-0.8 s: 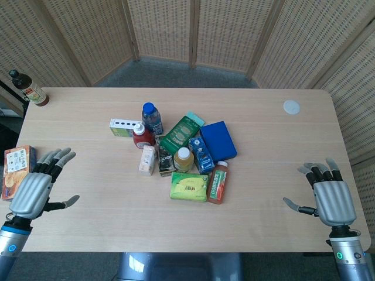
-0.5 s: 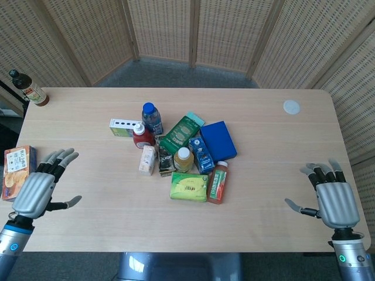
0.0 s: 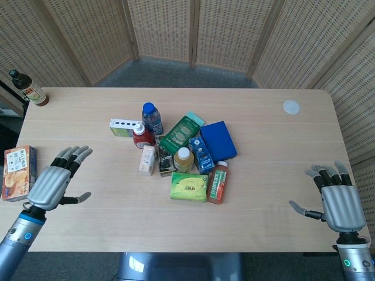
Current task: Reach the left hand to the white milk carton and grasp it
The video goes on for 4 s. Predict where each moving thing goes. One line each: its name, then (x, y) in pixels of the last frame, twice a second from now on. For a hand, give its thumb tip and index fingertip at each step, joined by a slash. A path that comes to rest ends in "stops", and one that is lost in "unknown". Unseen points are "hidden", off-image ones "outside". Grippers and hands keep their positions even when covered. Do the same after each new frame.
left hand: (90, 193)/(92, 150) (111, 188)/(124, 151) (124, 183)/(141, 150) (135, 181)/(153, 150) (145, 179)/(164, 151) (143, 179)/(161, 152) (144, 179)/(157, 155) (147, 178)/(154, 158) (149, 173)/(154, 152)
right hand: (289, 201)/(305, 172) (292, 202)/(309, 172) (296, 201)/(313, 171) (300, 201)/(318, 171) (304, 203)/(323, 173) (306, 204)/(325, 174) (305, 203)/(324, 174) (304, 203)/(322, 173) (302, 203)/(321, 173)

